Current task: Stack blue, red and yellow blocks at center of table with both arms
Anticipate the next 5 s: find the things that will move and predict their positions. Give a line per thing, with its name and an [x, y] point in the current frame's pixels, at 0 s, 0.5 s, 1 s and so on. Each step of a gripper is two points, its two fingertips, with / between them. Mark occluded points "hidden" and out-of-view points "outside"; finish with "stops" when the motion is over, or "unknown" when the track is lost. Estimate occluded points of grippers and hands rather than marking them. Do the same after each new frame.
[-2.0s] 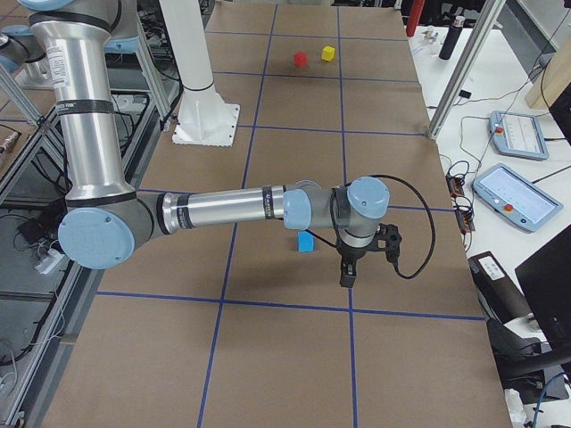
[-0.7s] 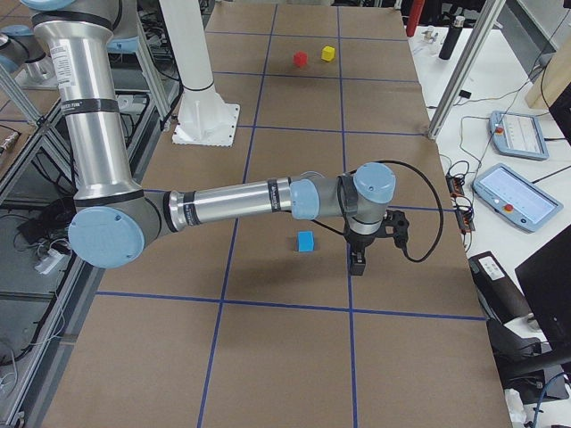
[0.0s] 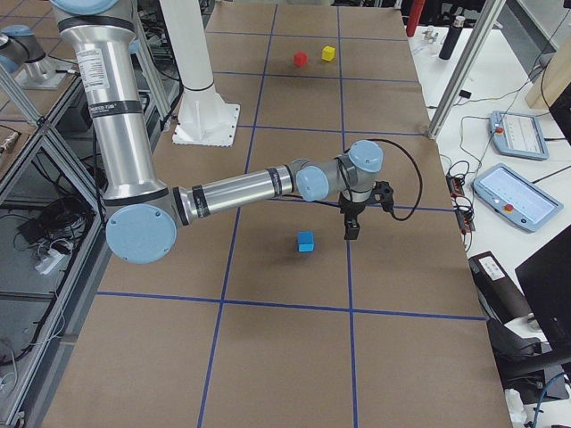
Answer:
blue block: [305, 241] [305, 241] [305, 241] [305, 241] [305, 241] [318, 201] [331, 161] [339, 132] [331, 129] [323, 126] [320, 125]
robot's right gripper: [343, 214]/[347, 238] [321, 219]/[325, 241] [311, 226]/[315, 247] [304, 232]/[308, 254] [302, 234]/[305, 250] [309, 214]/[312, 227] [339, 154]/[341, 166] [334, 121]/[335, 130] [322, 120]/[322, 128] [319, 119]/[319, 127] [320, 115]/[320, 126]

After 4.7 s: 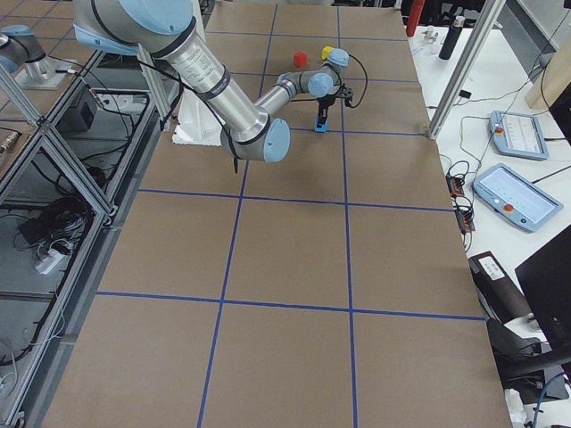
robot's left gripper: outside outside [337, 6]/[338, 13] [318, 18]/[322, 26] [304, 29]/[312, 36] [298, 40]/[308, 47] [298, 45]/[308, 53] [297, 50]/[306, 58] [298, 54]/[306, 62] [301, 56]/[305, 61] [306, 52]/[308, 58]
robot's right gripper: [319, 119]/[319, 127] [324, 109]/[324, 123] [345, 111]/[344, 127] [355, 128]/[356, 146] [354, 136]/[356, 153] [354, 137]/[355, 155] [353, 139]/[355, 157] [353, 140]/[354, 158] stops

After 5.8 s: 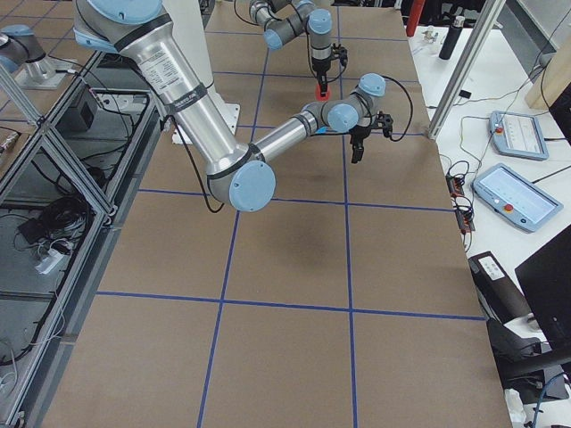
robot's left gripper: [321, 88]/[323, 95] [322, 106]/[324, 114] [322, 110]/[324, 118] [322, 110]/[325, 118] [325, 93]/[328, 105] [330, 49]/[329, 61] [329, 29]/[323, 40] [329, 35]/[322, 45] [332, 43]/[324, 52] [333, 45]/[326, 54] [333, 47]/[327, 56]

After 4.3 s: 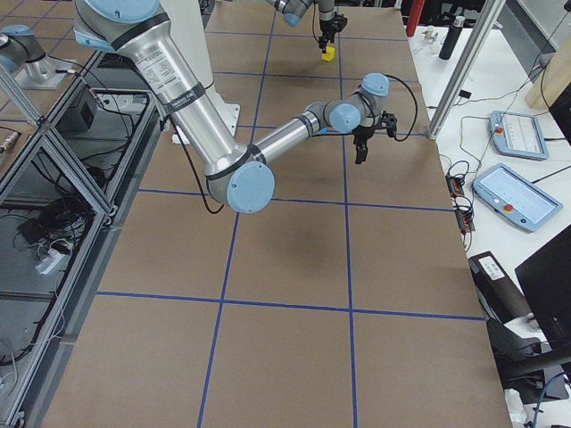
yellow block: [327, 53] [328, 52] [328, 50] [329, 53] [330, 67] [332, 81] [332, 91] [330, 96] [327, 101] stops
robot's left gripper: [332, 44]/[324, 53] [334, 46]/[326, 55] [331, 50]/[326, 55] [335, 41]/[332, 47] [339, 39]/[340, 45] [333, 72]/[338, 78] [331, 89]/[336, 96] [327, 95]/[333, 102] [326, 97]/[331, 104] stops

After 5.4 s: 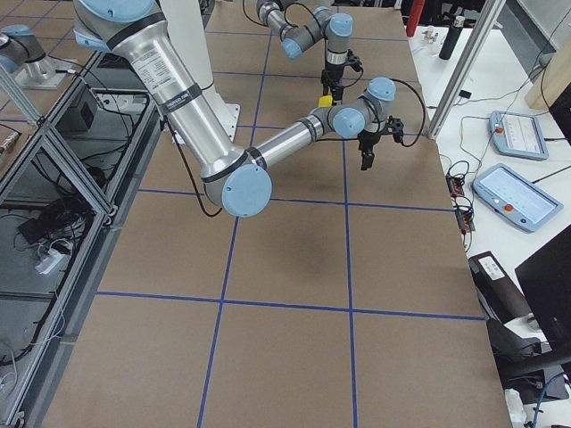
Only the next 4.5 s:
robot's left gripper: [326, 97]/[333, 106] [325, 85]/[333, 95] [322, 40]/[322, 50] [328, 2]/[324, 12] outside stops
robot's right gripper: [361, 150]/[363, 169] [365, 154]/[368, 173] [367, 183]/[372, 205] [371, 221]/[376, 244] [367, 243]/[372, 271] [362, 261]/[364, 291] [358, 264]/[358, 296] [352, 266]/[350, 298] [328, 264]/[325, 296] [323, 264]/[320, 296]

